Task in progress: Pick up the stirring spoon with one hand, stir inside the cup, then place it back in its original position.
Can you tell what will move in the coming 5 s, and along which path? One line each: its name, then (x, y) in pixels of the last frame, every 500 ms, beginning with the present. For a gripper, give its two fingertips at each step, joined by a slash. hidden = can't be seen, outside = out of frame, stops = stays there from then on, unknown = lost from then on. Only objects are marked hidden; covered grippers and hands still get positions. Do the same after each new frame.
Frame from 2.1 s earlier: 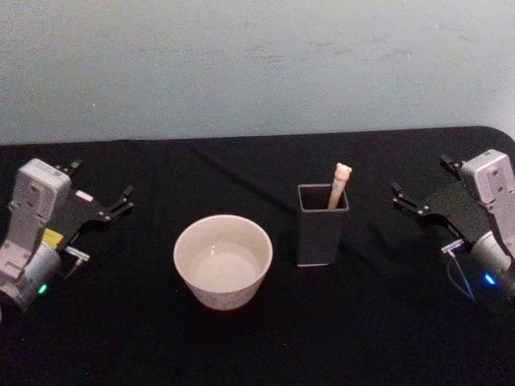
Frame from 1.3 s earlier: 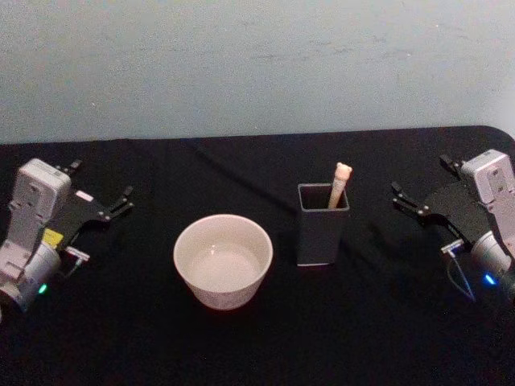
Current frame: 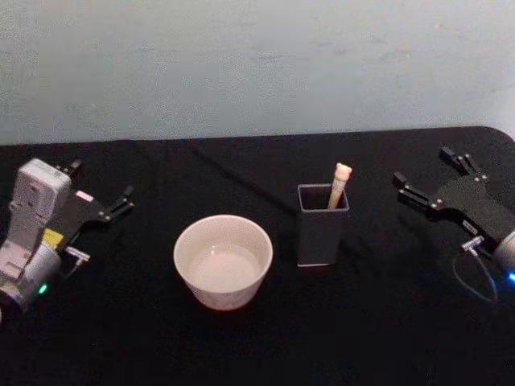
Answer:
metal spoon with cream handle: (330, 211) (330, 211) (330, 211) (330, 211) (330, 211) (330, 211) (330, 211) (331, 211) (331, 211) (330, 210) (332, 190)
robot's right gripper: (398, 178)/(443, 153) (365, 189)/(402, 162) (340, 187)/(375, 163) (333, 183)/(367, 161) (329, 187)/(362, 164) (330, 186)/(362, 164) (330, 186)/(362, 165) (337, 180)/(354, 168) (344, 178)/(351, 173) (343, 177)/(350, 173) (348, 156)/(354, 152)

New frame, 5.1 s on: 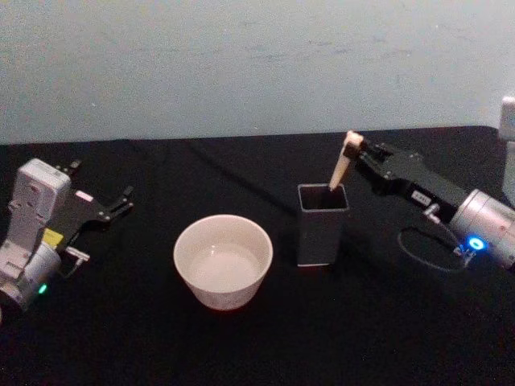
metal spoon with cream handle: (332, 185) (315, 175) (297, 165) (280, 154) (263, 190) (248, 211) (237, 211) (226, 211) (226, 217) (243, 231) (234, 222)
robot's right gripper: (353, 145)/(360, 142) (380, 95)/(387, 92) (349, 84)/(355, 81) (300, 115)/(307, 110) (272, 154)/(278, 147) (252, 186)/(257, 177) (223, 204)/(227, 195) (208, 194)/(213, 186) (233, 173)/(239, 166) (245, 196)/(251, 188) (217, 210)/(222, 202)

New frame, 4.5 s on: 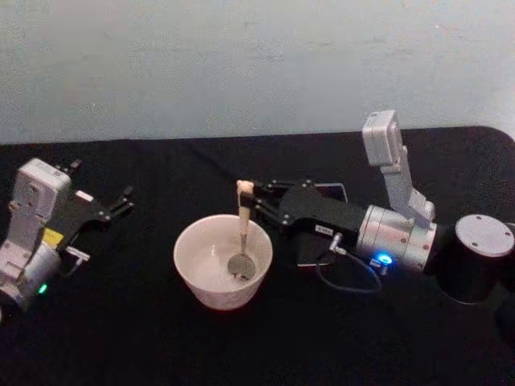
metal spoon with cream handle: (243, 231) (234, 222) (225, 214) (221, 220) (219, 234) (212, 228) (223, 214) (230, 223) (226, 236) (229, 217) (250, 189)
robot's right gripper: (245, 196)/(251, 188) (217, 210)/(222, 202) (212, 185)/(219, 178) (240, 174)/(246, 167) (232, 200)/(238, 193) (205, 196)/(211, 188) (221, 175)/(228, 168) (237, 187)/(243, 179) (218, 204)/(225, 196) (229, 180)/(236, 173) (251, 162)/(258, 156)

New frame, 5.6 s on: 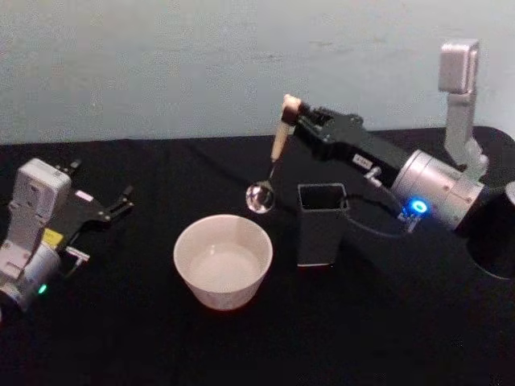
metal spoon with cream handle: (274, 154) (315, 123) (340, 134) (332, 162) (325, 188) (320, 205) (320, 210) (321, 212) (322, 211) (325, 212) (327, 212)
robot's right gripper: (292, 110)/(299, 106) (337, 82)/(345, 79) (361, 94)/(369, 91) (351, 121)/(359, 118) (336, 152)/(344, 147) (332, 170)/(339, 167) (332, 177)/(339, 173) (332, 177)/(340, 173) (331, 177)/(340, 172) (322, 181)/(346, 168) (318, 184)/(352, 166)

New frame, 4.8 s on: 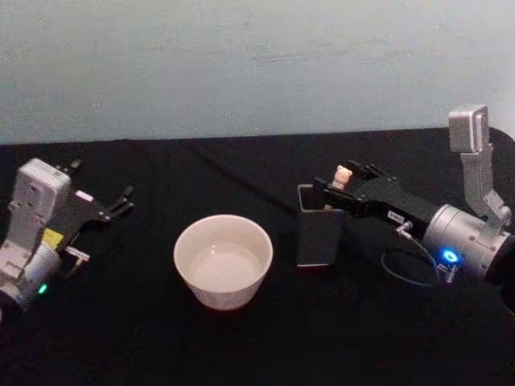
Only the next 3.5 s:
robot's right gripper: (318, 183)/(351, 166) (322, 173)/(358, 155) (376, 120)/(425, 110) (388, 187)/(436, 178) (388, 194)/(435, 185) stops

